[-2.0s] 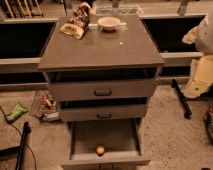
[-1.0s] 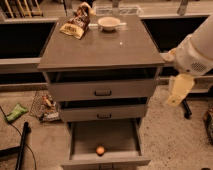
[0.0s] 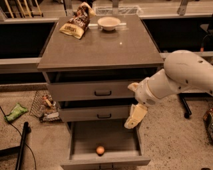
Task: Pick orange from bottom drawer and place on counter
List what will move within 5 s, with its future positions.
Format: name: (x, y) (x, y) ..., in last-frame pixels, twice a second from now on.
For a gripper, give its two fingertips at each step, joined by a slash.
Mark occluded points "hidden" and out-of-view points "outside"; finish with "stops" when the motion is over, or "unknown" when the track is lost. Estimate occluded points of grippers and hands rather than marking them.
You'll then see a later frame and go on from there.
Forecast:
robot gripper with beige fingers: (127, 127)/(128, 87) (126, 134)/(127, 96) (125, 140)/(125, 104) (123, 145)/(122, 113) (120, 151)/(119, 122) (119, 151)/(118, 123) (113, 152)/(113, 126) (108, 153)/(108, 128) (103, 154)/(103, 130) (101, 155)/(102, 132) (100, 155)/(102, 133)

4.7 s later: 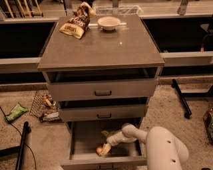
orange: (100, 150) (100, 150) (100, 148) (100, 146) (100, 145) (102, 144) (103, 144) (104, 143) (105, 141) (103, 144) (100, 147)
robot gripper with beige fingers: (100, 155)/(102, 132) (100, 156)/(102, 133) (99, 154)/(100, 137) (98, 151)/(98, 141) (98, 150)/(98, 141) (99, 150)/(100, 140) (100, 150)/(100, 140) (101, 149)/(101, 139) (103, 148)/(102, 136) (100, 151)/(99, 138) (98, 154)/(96, 141)

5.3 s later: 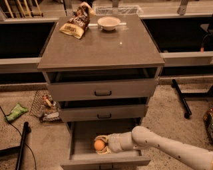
orange: (100, 145) (96, 140) (93, 136) (91, 129) (93, 120) (95, 106) (94, 94) (92, 77) (93, 65) (96, 57) (105, 44)
robot gripper with beige fingers: (97, 152)/(95, 139) (94, 148)/(91, 134) (91, 144)/(87, 129) (89, 138)/(85, 123) (90, 129)/(87, 113) (92, 115)/(89, 99) (91, 104)/(88, 87) (88, 86)/(86, 69) (88, 74)/(87, 58) (91, 66)/(92, 50) (99, 51)/(102, 37)

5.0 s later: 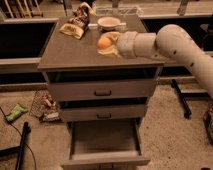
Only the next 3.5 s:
orange: (105, 44) (114, 40) (119, 39) (123, 40) (124, 43) (124, 45) (121, 45) (121, 44)
robot gripper with beige fingers: (99, 51)/(102, 37) (107, 45)/(112, 33) (113, 44)/(118, 33) (116, 44)/(122, 35) (118, 47)/(124, 38) (118, 50)/(128, 39) (117, 54)/(135, 37) (118, 53)/(140, 33)

